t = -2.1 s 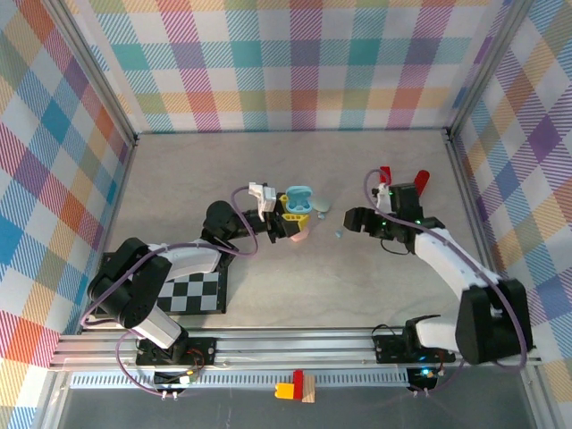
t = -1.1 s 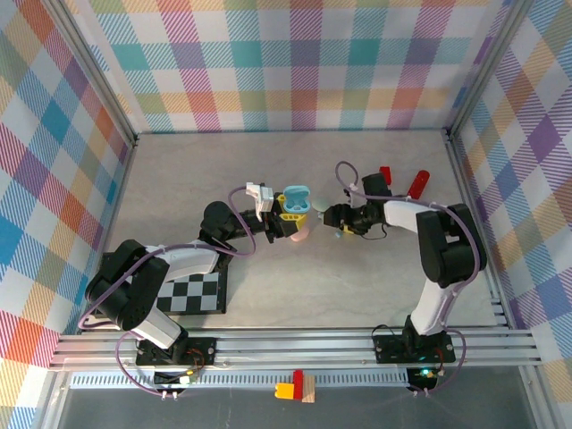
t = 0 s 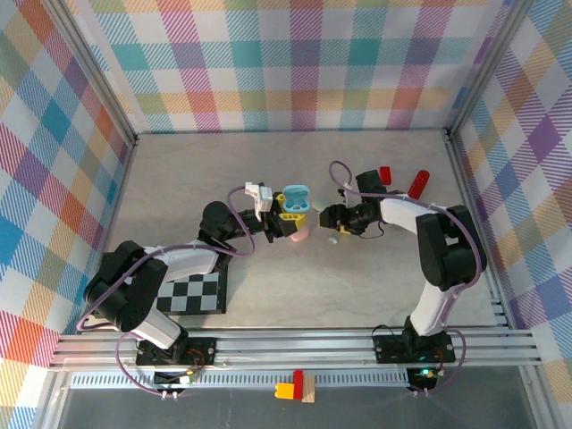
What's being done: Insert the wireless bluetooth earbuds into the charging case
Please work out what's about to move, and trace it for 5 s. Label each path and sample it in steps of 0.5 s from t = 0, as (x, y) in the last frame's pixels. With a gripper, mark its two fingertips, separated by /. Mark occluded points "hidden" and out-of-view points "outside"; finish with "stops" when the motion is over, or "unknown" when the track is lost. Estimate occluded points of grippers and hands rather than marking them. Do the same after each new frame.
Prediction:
blue earbud: (333, 240) (332, 241) (330, 243) (329, 243) (328, 245) (325, 247) (324, 248) (330, 248) (341, 245) (350, 241) hidden
robot's right gripper: (320, 225)/(335, 229) (321, 236)/(333, 239) (323, 239)/(333, 242) (319, 230)/(331, 233) (320, 240)/(330, 242) (321, 242)/(328, 244) (320, 245)/(326, 246) (323, 245)/(328, 245) (345, 240)/(351, 239) (348, 238)/(353, 237) (346, 208)/(352, 208)

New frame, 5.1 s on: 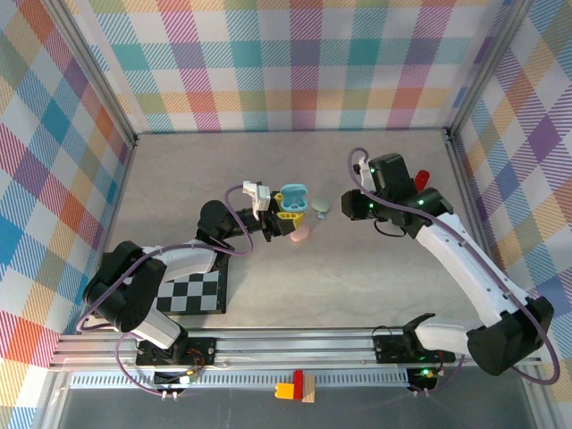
blue earbud: (321, 215) hidden hidden hidden hidden (321, 215) (320, 215) (320, 215) (319, 215) (323, 227) (328, 243)
robot's right gripper: (344, 203)/(349, 203) (311, 193)/(316, 189) (301, 199)/(306, 195) (300, 201)/(305, 197) (295, 206)/(306, 197) (343, 189)/(357, 186) (328, 209)/(341, 212) (320, 211)/(328, 216) (316, 212)/(321, 215) (320, 221)/(324, 223) (328, 244)/(334, 247)

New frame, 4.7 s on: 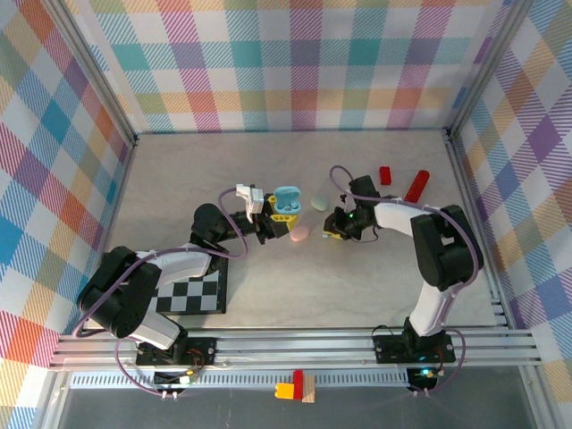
blue earbud: (326, 235) (329, 248) (329, 252) (330, 257) hidden (326, 262) (323, 261) (325, 259) (327, 256) hidden hidden
robot's right gripper: (324, 231)/(328, 233) (327, 243)/(335, 246) (315, 231)/(323, 234) (320, 248)/(329, 251) (321, 265)/(331, 266) (323, 258)/(332, 260) (321, 258)/(327, 259) (320, 258)/(325, 259) (325, 251)/(330, 251) (318, 209)/(323, 208) (283, 188)/(289, 186)

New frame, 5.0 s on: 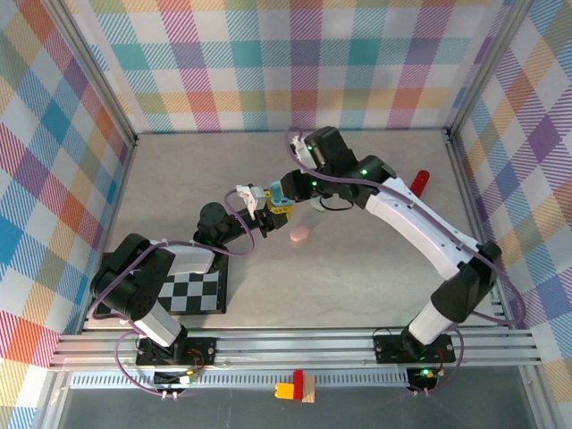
blue charging case: (282, 194) hidden hidden (279, 196) (277, 197) (276, 195) (274, 193) (272, 191) (296, 201) (330, 234) (332, 241)
robot's left gripper: (286, 195)/(292, 205) (284, 195)/(290, 204) (283, 195)/(289, 204) (282, 195)/(288, 205) (282, 197)/(288, 206) (279, 194)/(285, 204) (279, 188)/(285, 198) (279, 188)/(285, 199) (277, 188)/(288, 214) (288, 209)/(297, 240) (286, 216)/(296, 246)
robot's right gripper: (284, 188)/(289, 186) (273, 192)/(278, 190) (269, 196)/(276, 194) (274, 190)/(284, 187) (273, 176)/(280, 174) (284, 190)/(298, 188) (277, 190)/(285, 197) (273, 189)/(275, 193) (297, 198)/(300, 202) (329, 231)/(333, 235) (328, 230)/(340, 240)

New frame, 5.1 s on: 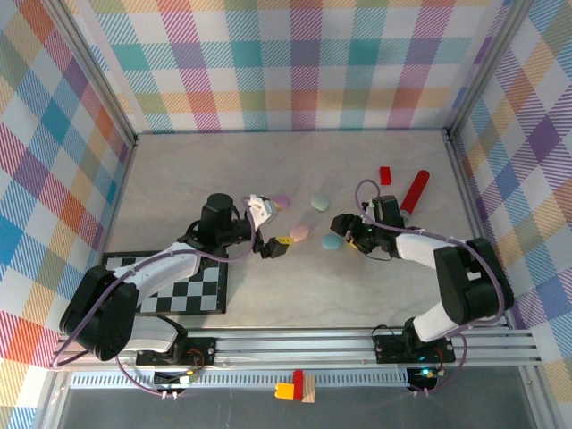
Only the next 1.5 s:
robot's left gripper: (280, 210)/(292, 238) (222, 200)/(250, 215) (194, 213)/(224, 218) (182, 206)/(212, 205)
robot's right gripper: (331, 228)/(346, 239) (365, 199)/(397, 200) (378, 212)/(408, 212) (379, 204)/(408, 204)

